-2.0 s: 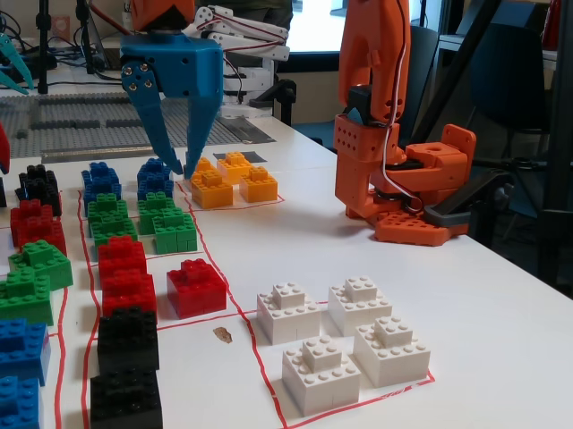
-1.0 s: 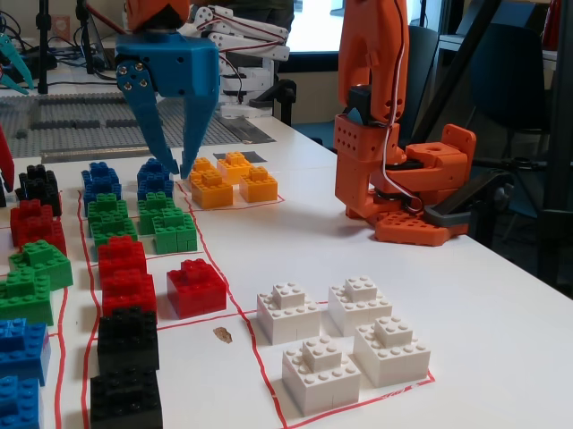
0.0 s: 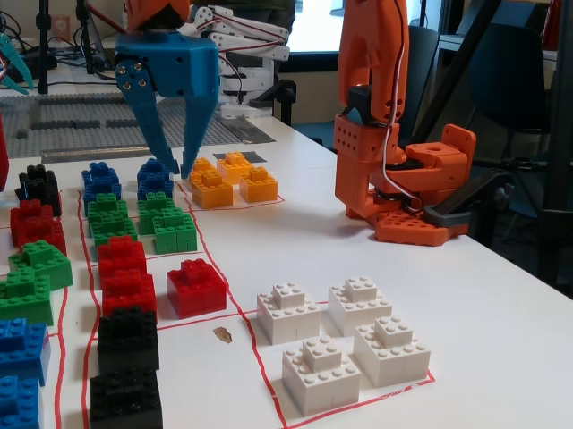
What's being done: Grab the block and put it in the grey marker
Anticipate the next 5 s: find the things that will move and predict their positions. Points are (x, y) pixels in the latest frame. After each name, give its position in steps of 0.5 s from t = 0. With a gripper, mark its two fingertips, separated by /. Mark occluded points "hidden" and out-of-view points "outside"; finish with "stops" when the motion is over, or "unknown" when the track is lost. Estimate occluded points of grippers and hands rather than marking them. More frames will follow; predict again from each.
black block: (126, 403) (126, 403) (126, 403) (126, 403) (126, 403) (126, 403) (128, 403) (136, 401) (152, 397) (167, 393) (175, 298)
gripper: (180, 180)/(180, 180) (226, 195)/(226, 195) (240, 224)/(240, 224) (265, 301)/(251, 302) (254, 315)/(197, 318) (244, 355)/(175, 361) (193, 375)/(105, 384) (192, 405)/(107, 423) (191, 408)/(108, 426) (190, 407)/(143, 418) (219, 363)/(178, 375)

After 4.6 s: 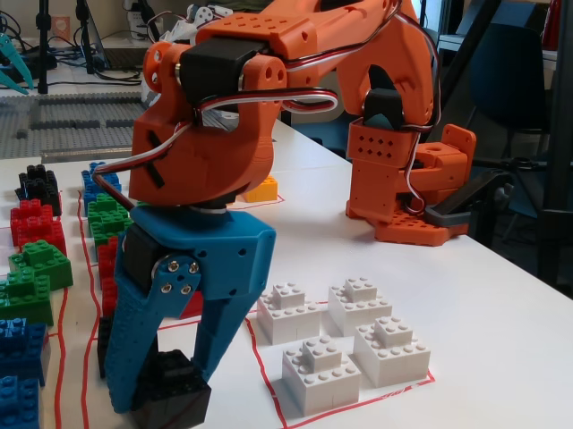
black block: (170, 392) (177, 274) (183, 156) (204, 130) (227, 126) (240, 130) (241, 142) (244, 148) stops
gripper: (190, 406)/(143, 418) (223, 318)/(183, 327) (210, 167)/(177, 170) (215, 116)/(191, 118) (245, 122)/(226, 122) (251, 132)/(233, 132) (250, 143)/(233, 143) (257, 151)/(229, 152) (263, 133)/(229, 134) (233, 115)/(227, 115) (200, 143)/(200, 143)

